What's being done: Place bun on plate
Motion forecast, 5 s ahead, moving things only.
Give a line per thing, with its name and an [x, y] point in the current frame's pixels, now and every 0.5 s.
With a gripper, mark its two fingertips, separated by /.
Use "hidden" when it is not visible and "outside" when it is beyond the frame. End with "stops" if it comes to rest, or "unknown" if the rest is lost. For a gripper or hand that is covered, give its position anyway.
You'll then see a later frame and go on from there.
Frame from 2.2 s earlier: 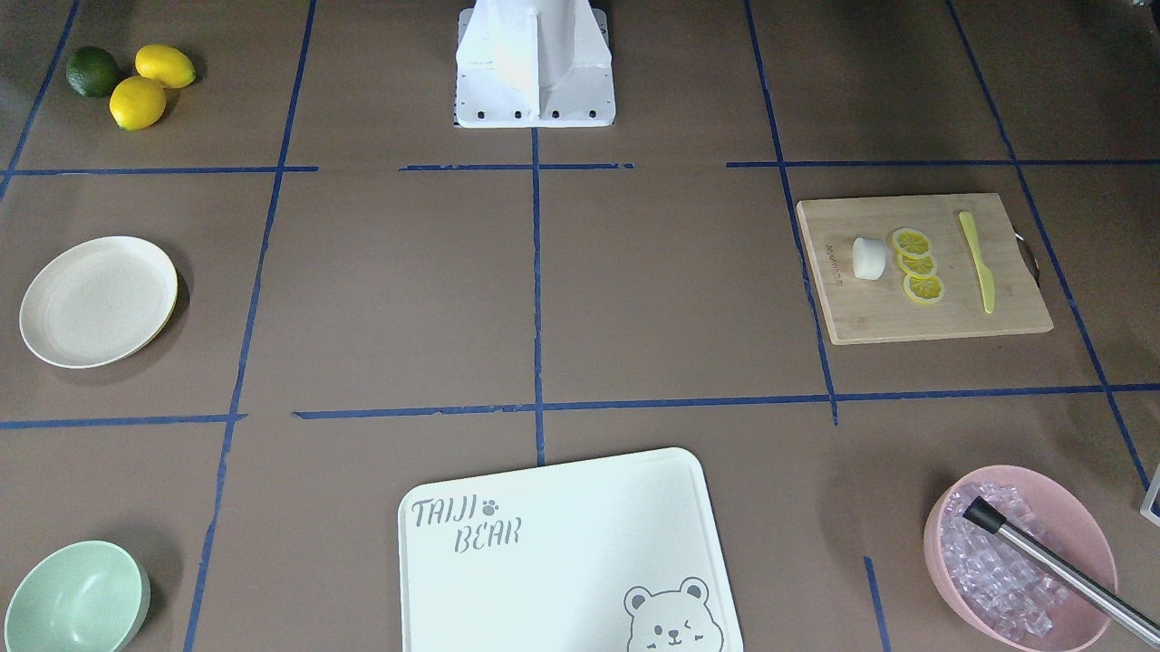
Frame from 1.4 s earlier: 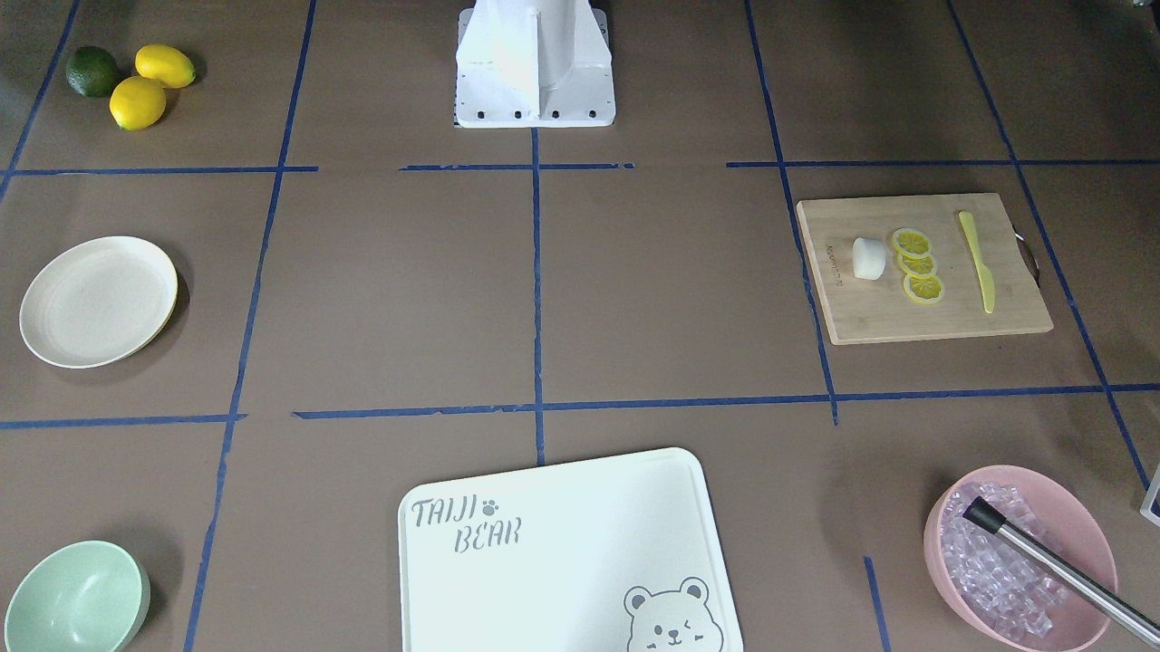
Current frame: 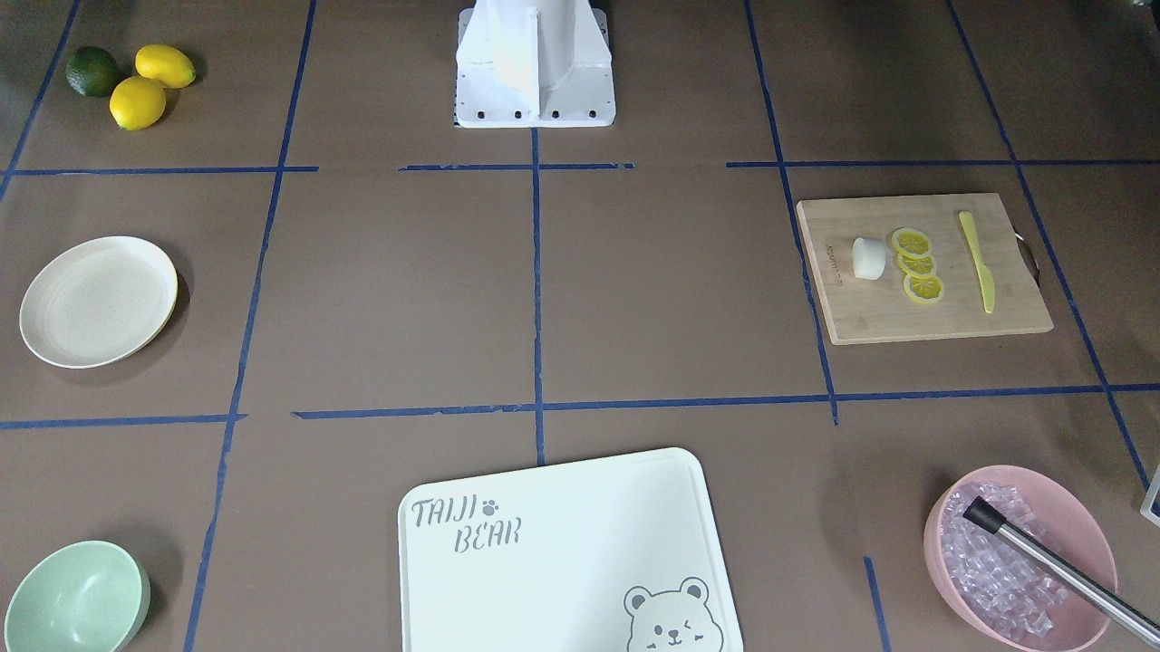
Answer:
round white plate: [98, 301] [98, 301] [98, 301] [98, 301] [98, 301] [98, 301] [98, 301] [147, 308] [296, 321] [466, 335] [533, 334]
robot's right gripper: outside outside outside [22, 280]/outside [68, 293]/[13, 295] [79, 294]/[31, 295] [66, 295]/[55, 295] [90, 295]/[87, 295] [227, 316]/[224, 317] [426, 319]/[424, 319] [480, 316]/[477, 316]

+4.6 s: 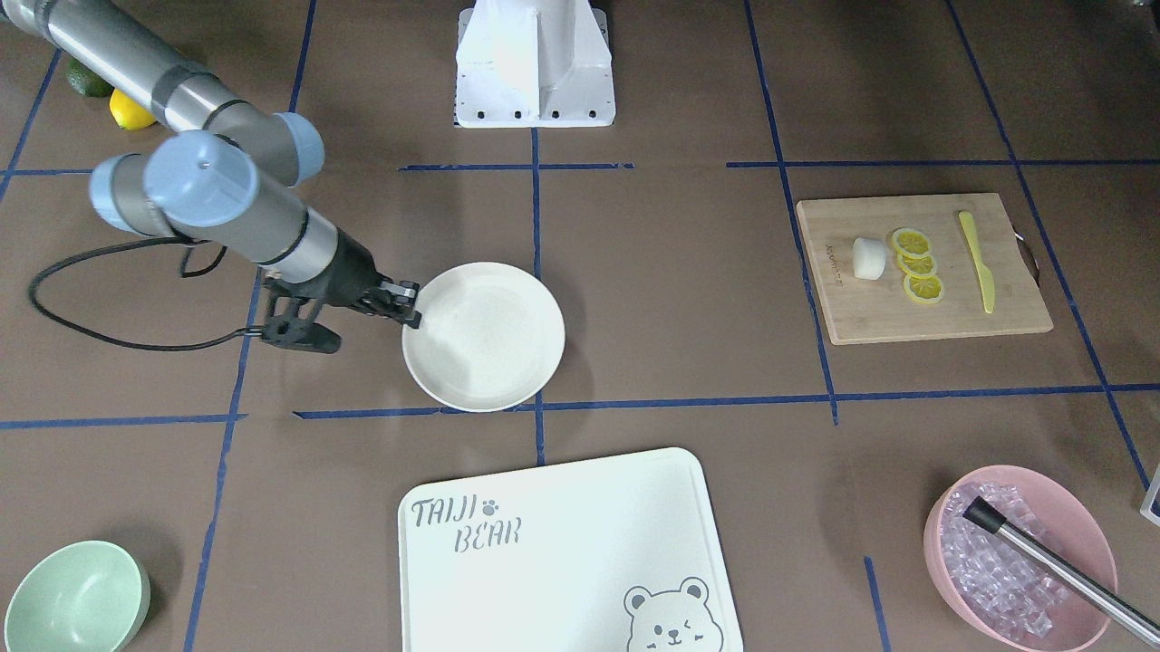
round white plate: [484, 337] [538, 334] [540, 319] [537, 303] [535, 293] stops
robot's left gripper: outside outside outside outside outside outside outside/[1117, 221] [1048, 250]/[986, 240] [947, 261]/[888, 253] [910, 260]/[852, 252] [894, 261]/[837, 253]
robot's right gripper: [441, 321]/[438, 320] [481, 315]/[478, 315] [482, 300]/[479, 299] [475, 283]/[473, 283] [477, 277]/[474, 277] [481, 280]/[452, 276] [381, 287]/[331, 276] [186, 288]/[134, 284] [107, 278]/[51, 279] stops

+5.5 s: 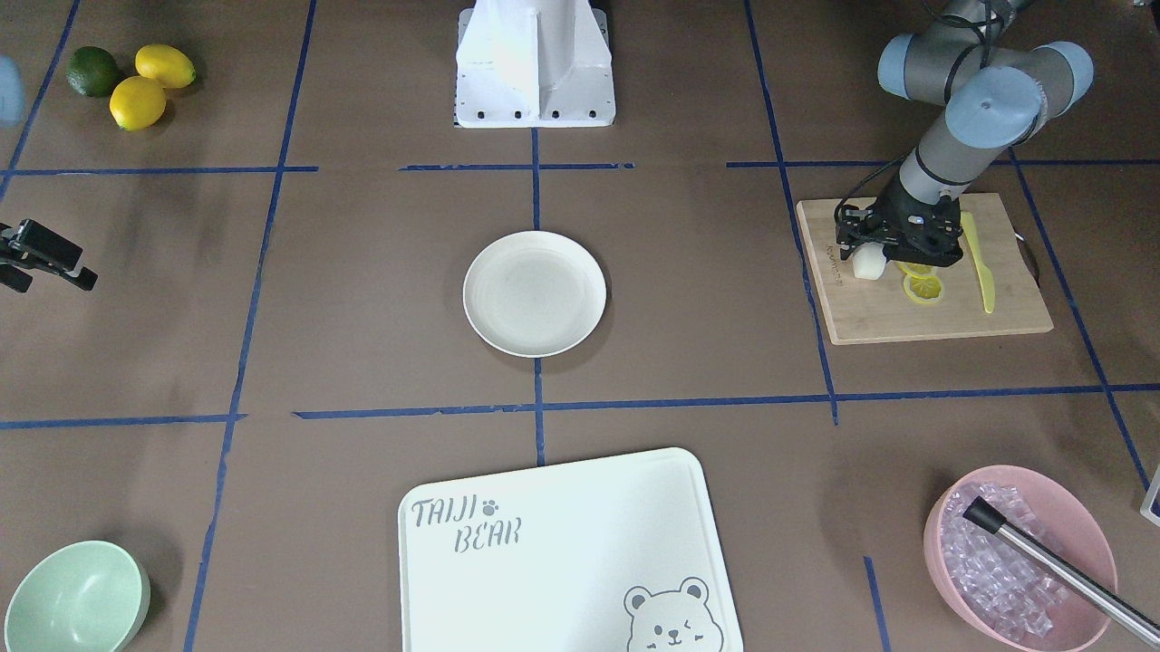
small white bun: [868, 259] [863, 259] [848, 259] [701, 263] [582, 270] [551, 278] [533, 284] stops
robot's left gripper: [886, 262]/[842, 256] [873, 262]/[847, 258] [830, 265]/[805, 260] [684, 254]/[659, 250] [576, 272]/[549, 271] [554, 275]/[527, 276] [540, 284]/[512, 285] [542, 283]/[511, 285] [547, 282]/[508, 283] [569, 260]/[506, 262] [669, 240]/[603, 237]
robot's right gripper: [106, 277]/[50, 279] [108, 277]/[51, 279] [106, 277]/[49, 278] [104, 276]/[48, 277] [104, 275]/[48, 276] [105, 278]/[49, 278] [104, 279]/[48, 279] [104, 281]/[48, 280] [104, 281]/[48, 281] [102, 280]/[46, 280] [68, 284]/[9, 286]

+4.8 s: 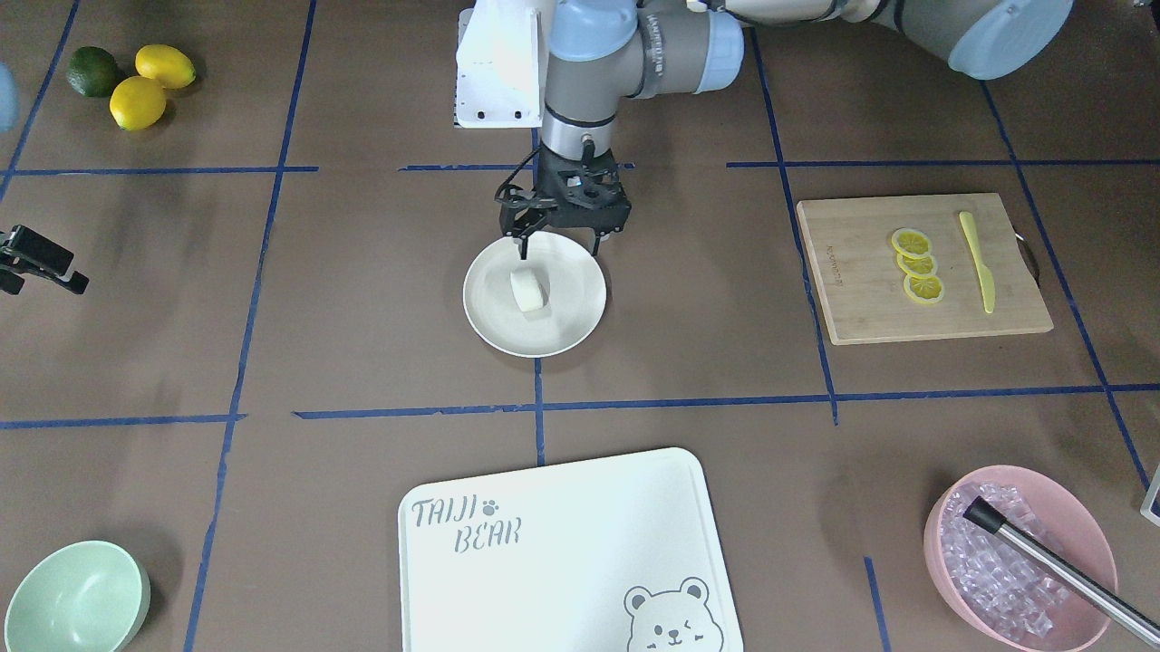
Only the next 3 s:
robot's left gripper: [631, 243]/[566, 242] [780, 246]/[710, 238] [1024, 251]/[946, 233] outside/[1143, 243] outside outside outside
robot's right gripper: [85, 282]/[28, 283] [26, 288]/outside outside outside stops

